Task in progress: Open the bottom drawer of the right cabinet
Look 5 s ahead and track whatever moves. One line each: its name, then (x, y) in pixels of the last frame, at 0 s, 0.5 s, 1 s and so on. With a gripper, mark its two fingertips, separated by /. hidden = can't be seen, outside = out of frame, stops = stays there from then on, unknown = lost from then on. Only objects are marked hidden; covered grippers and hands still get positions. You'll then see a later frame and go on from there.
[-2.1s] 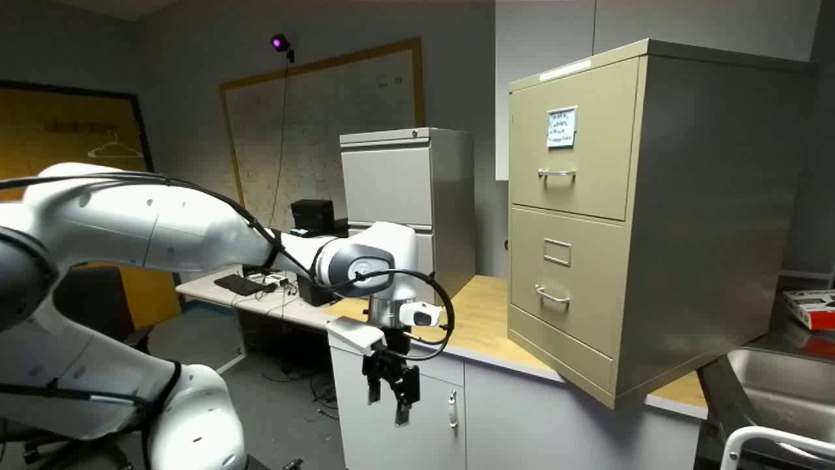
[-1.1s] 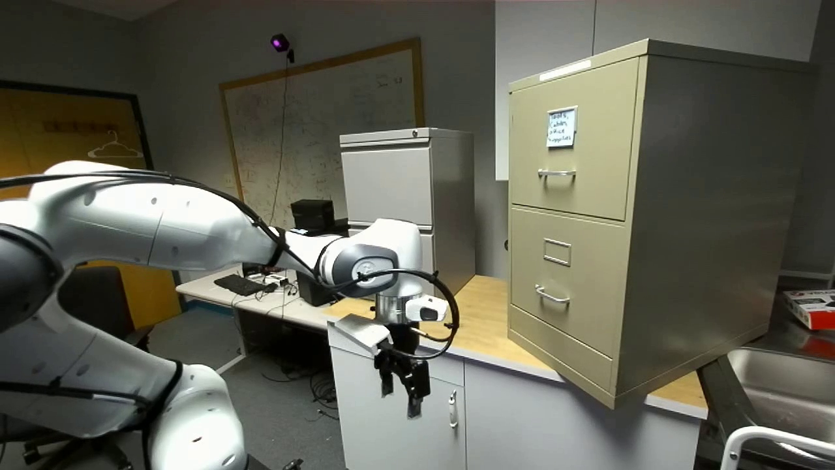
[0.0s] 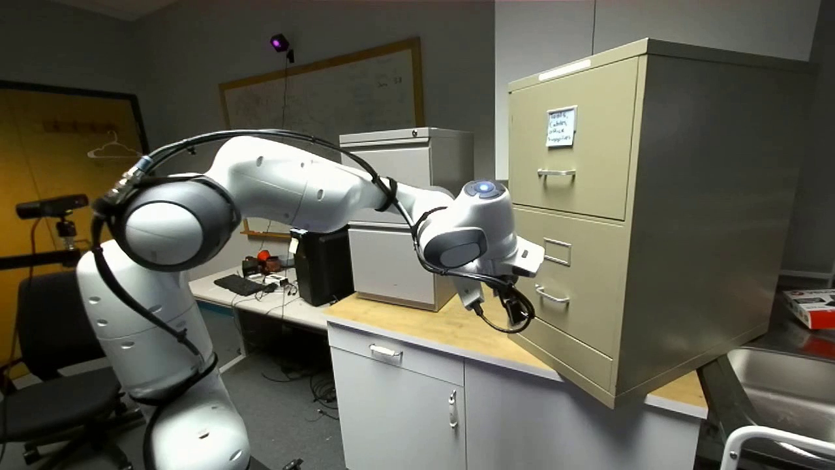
gripper: (515, 324)/(498, 297) (531, 308)/(520, 276) (535, 314)/(533, 281) (538, 313)/(539, 281) (542, 304)/(543, 291) (547, 301)/(547, 296) (550, 303)/(549, 287) (550, 303)/(547, 273) (550, 312)/(548, 298) (549, 306)/(547, 299) (548, 305)/(547, 299)

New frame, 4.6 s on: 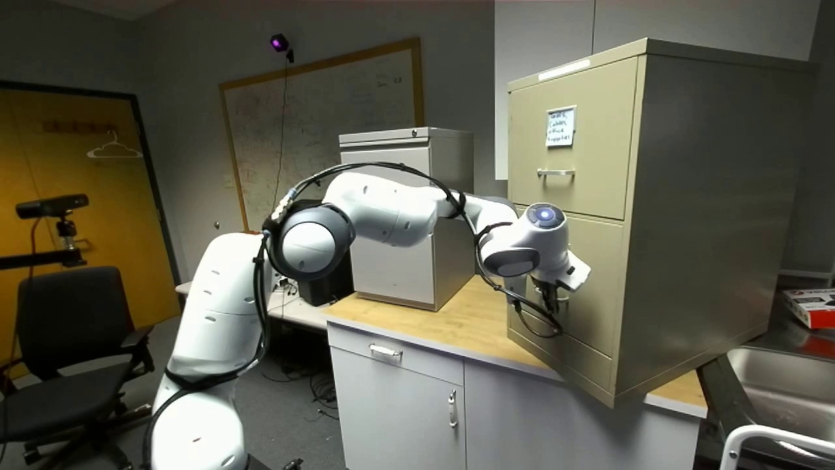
beige metal file drawer: (564, 279) (563, 280) (562, 281) (559, 283) (551, 287) (540, 292) (528, 297) (514, 303) (508, 305) stops
gripper: (549, 306)/(547, 299) (548, 305)/(546, 299) (545, 304)/(544, 301) (538, 305)/(537, 303) (522, 309)/(522, 306) (497, 314)/(496, 312) (470, 322)/(469, 320) (445, 330)/(444, 326) (432, 351)/(431, 324) (431, 365)/(433, 327) (423, 366)/(429, 331)

